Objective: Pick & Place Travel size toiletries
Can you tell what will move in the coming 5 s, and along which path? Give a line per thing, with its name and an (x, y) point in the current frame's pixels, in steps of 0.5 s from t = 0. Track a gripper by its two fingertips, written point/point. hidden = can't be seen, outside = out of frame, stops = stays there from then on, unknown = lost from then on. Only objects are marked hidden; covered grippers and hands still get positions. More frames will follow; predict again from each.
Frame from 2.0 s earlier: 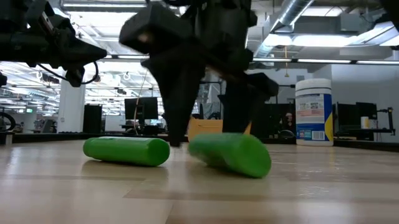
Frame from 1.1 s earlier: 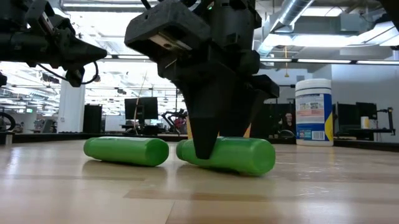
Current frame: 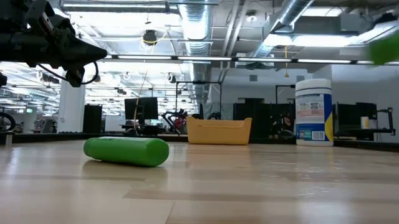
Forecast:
green travel bottle: (127, 151) (127, 151) (127, 151) (127, 151) (127, 151) (127, 151) (127, 151) (128, 150) (134, 146) (162, 134) (189, 122)
robot's right gripper: outside outside outside outside (275, 15)/(296, 56) (144, 33)/(172, 70) (112, 114)/(144, 126) (116, 149)/(147, 151) (132, 164)/(156, 161) (144, 165)/(156, 163) (172, 141)/(181, 141)

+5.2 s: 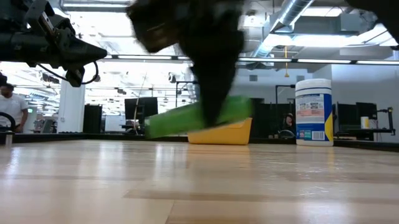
green travel bottle: (199, 117) (318, 68) hidden hidden hidden hidden hidden hidden hidden hidden hidden
robot's right gripper: (206, 124)/(209, 126) (317, 56)/(304, 65) outside outside outside outside outside (309, 13)/(308, 14) (321, 56)/(320, 56) stops

